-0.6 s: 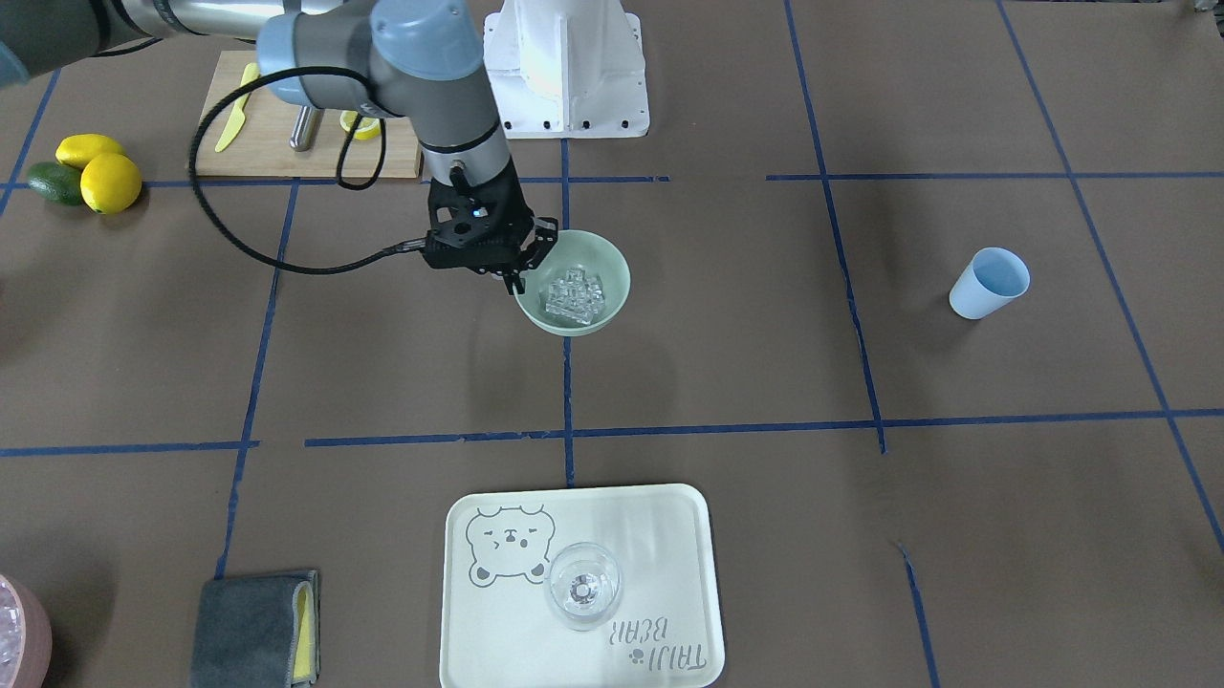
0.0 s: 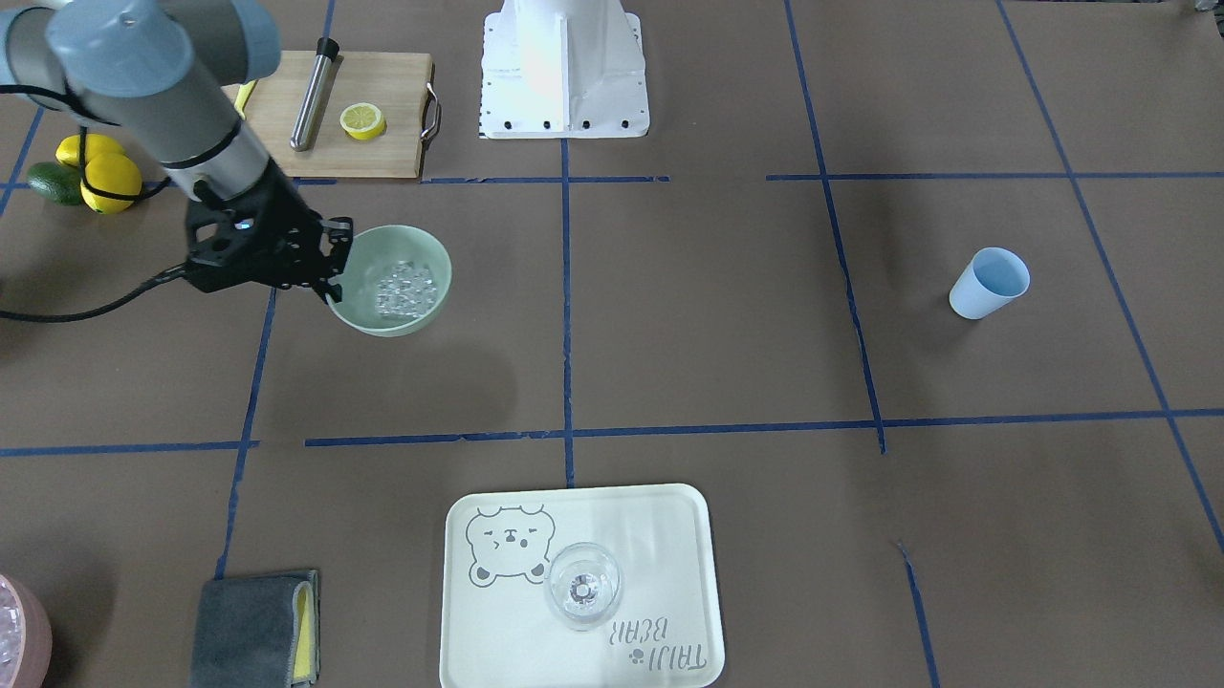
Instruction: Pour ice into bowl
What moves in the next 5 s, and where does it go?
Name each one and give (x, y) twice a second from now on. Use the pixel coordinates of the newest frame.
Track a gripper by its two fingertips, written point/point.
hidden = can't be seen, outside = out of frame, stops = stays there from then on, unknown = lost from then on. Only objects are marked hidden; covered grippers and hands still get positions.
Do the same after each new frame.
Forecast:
green bowl of ice: (388, 281) (285, 300) (188, 317) (170, 315) (151, 312) stops
robot's right gripper: (342, 297)/(338, 298) (207, 310)/(203, 311) (143, 335)/(139, 337) (104, 330)/(101, 331) (94, 331)/(66, 340) (28, 332)/outside outside outside outside outside outside

